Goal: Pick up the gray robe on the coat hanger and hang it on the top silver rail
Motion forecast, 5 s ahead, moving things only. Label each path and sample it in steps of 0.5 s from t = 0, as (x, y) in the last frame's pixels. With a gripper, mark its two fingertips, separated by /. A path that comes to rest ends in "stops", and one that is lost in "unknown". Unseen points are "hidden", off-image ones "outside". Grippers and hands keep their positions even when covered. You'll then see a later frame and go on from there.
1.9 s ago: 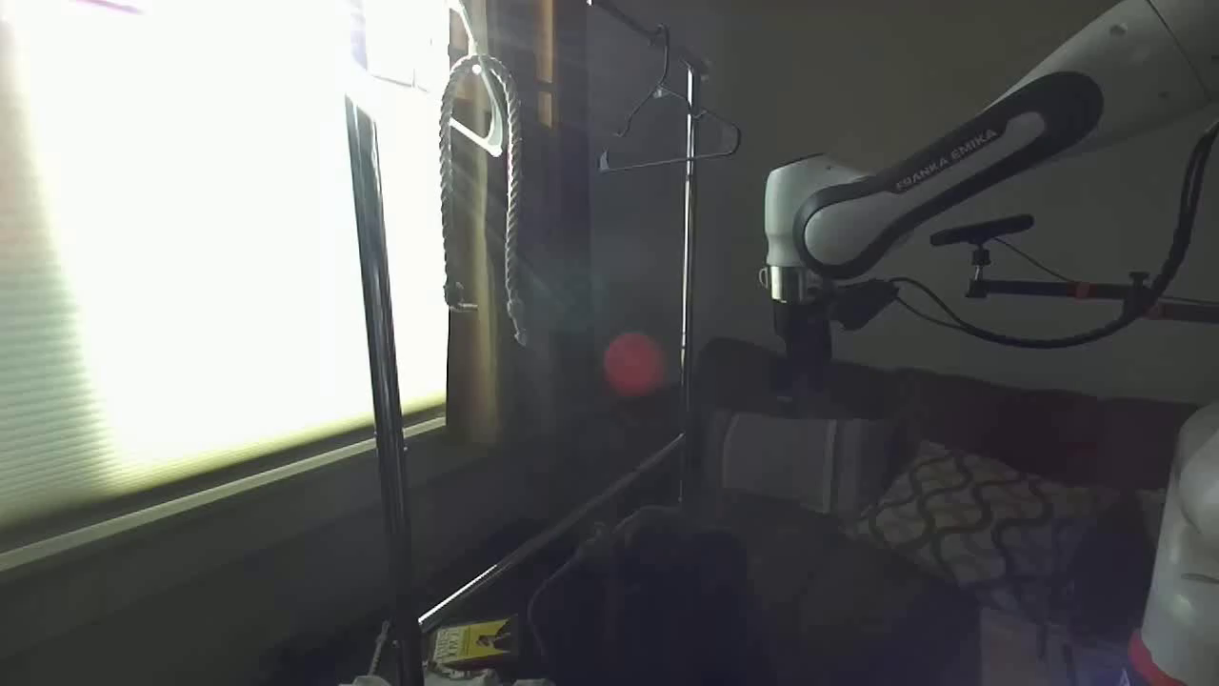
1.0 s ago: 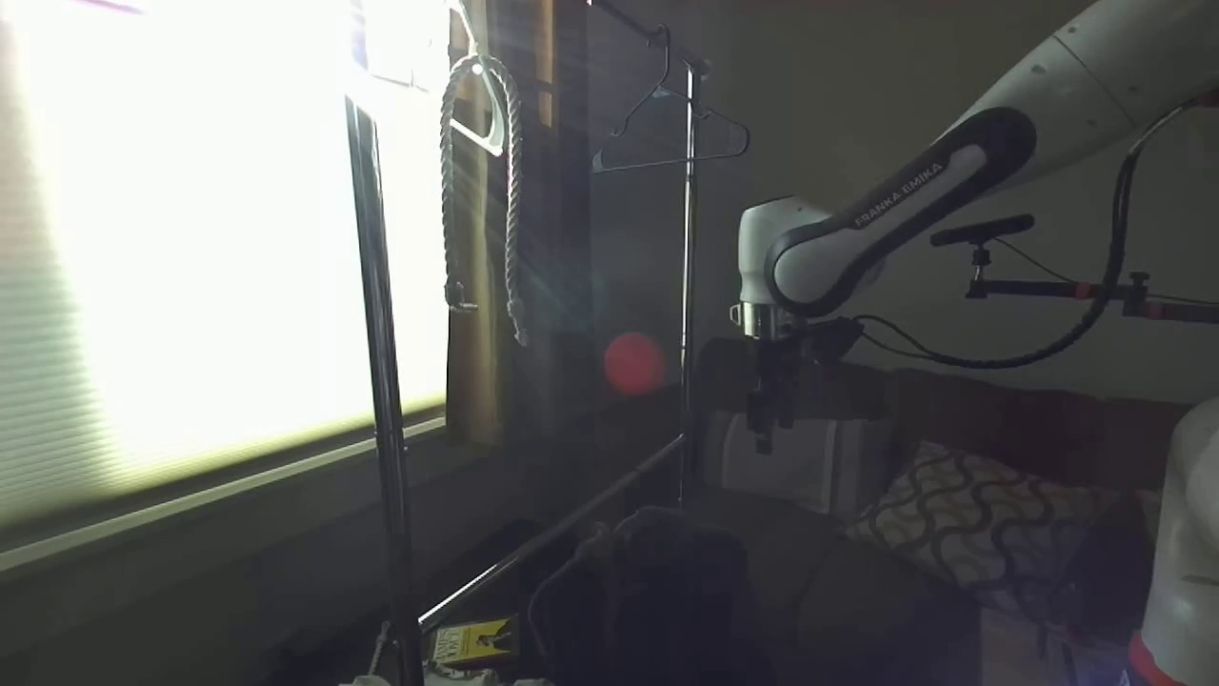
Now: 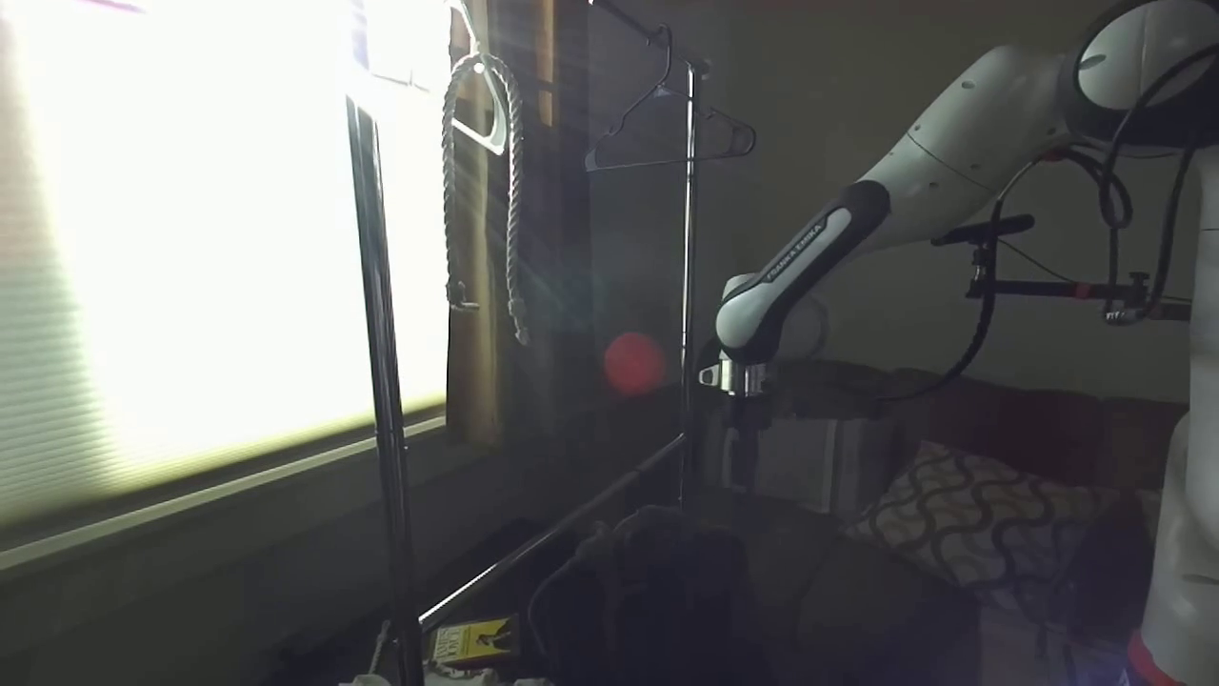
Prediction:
gripper: (747, 491)/(742, 509) (756, 459)/(768, 466) (725, 457)/(741, 467) (693, 455)/(712, 475) (713, 487)/(735, 511) (702, 523)/(723, 547) (674, 503)/(687, 527) (673, 522)/(685, 547) (664, 533)/(677, 557) (669, 548)/(675, 557) (676, 548)/(679, 551)

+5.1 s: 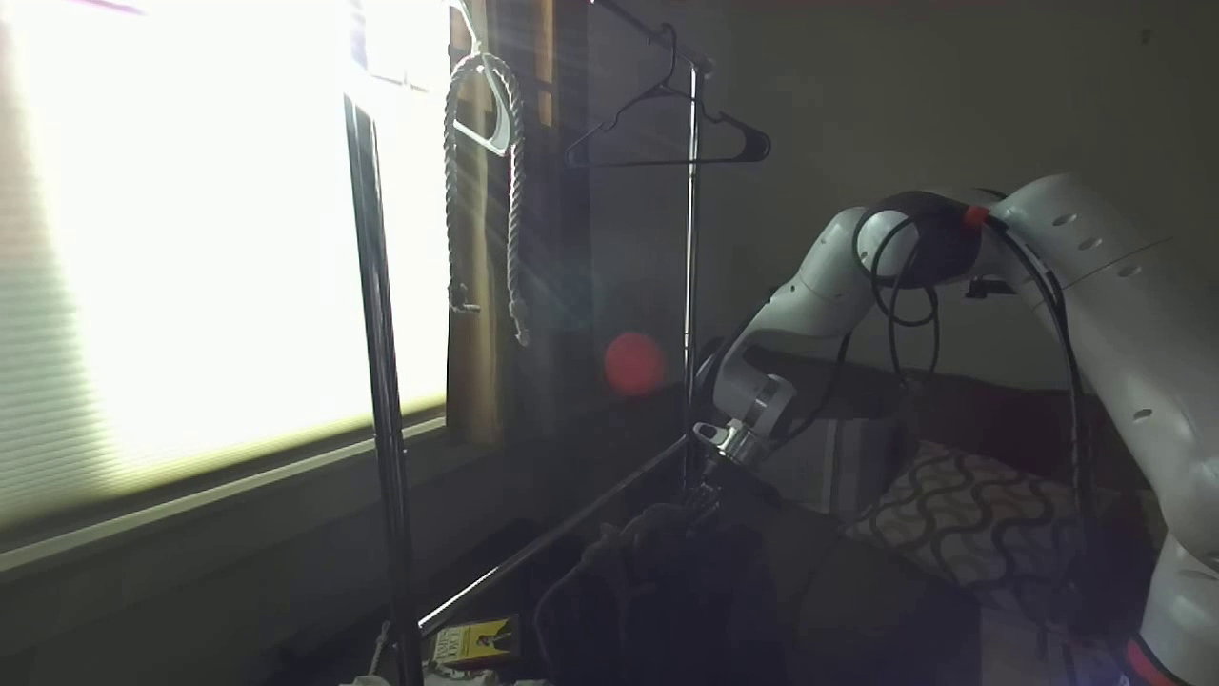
gray robe with coat hanger: (653, 600) (686, 581) (751, 554) (773, 522) (747, 501) (712, 465) (707, 444) (714, 440) (707, 410) (687, 395) (678, 398)
gripper: (676, 544)/(679, 547) (704, 503)/(707, 504) (781, 461)/(787, 460) (811, 375)/(817, 373) (793, 351)/(799, 348) (765, 287)/(769, 284) (767, 250)/(771, 248) (741, 255)/(743, 253) (730, 184)/(730, 181) (701, 174)/(701, 170) (684, 181)/(684, 177)

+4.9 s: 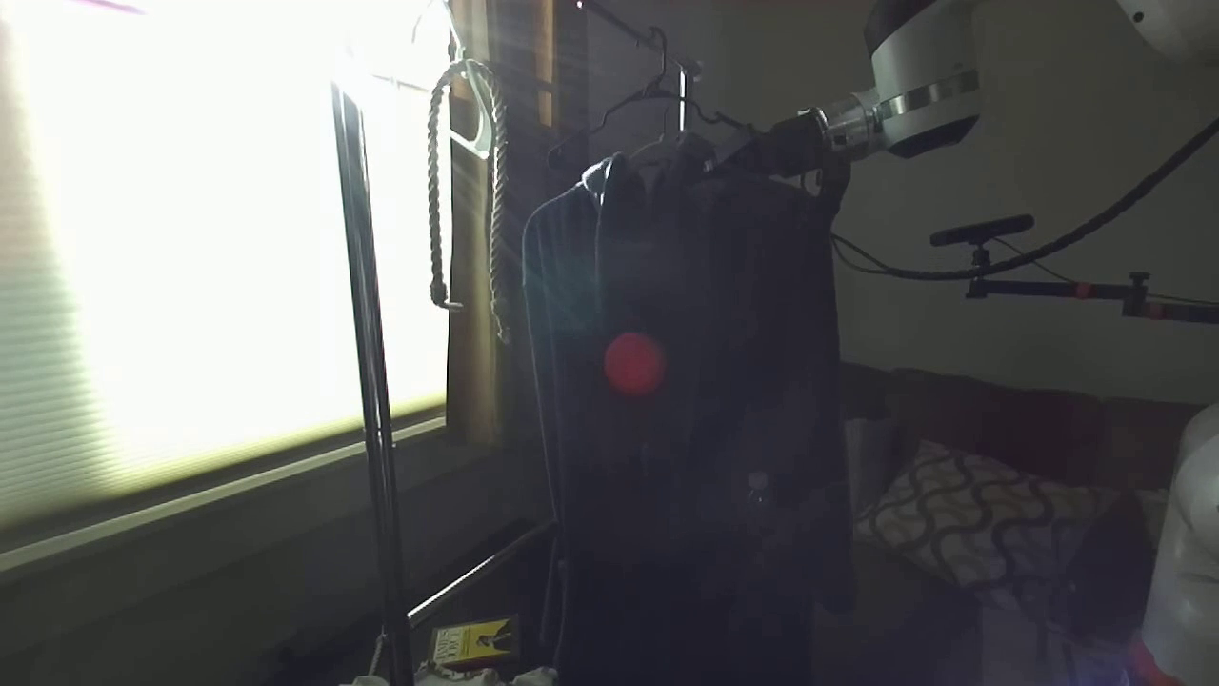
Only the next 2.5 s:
gray robe with coat hanger: (684, 406) (641, 351) (601, 332) (585, 334) stops
gripper: (688, 188)/(687, 184) (647, 102)/(645, 97) (585, 41)/(582, 34) (557, 53)/(552, 46) (614, 18)/outside (686, 96)/(681, 50)

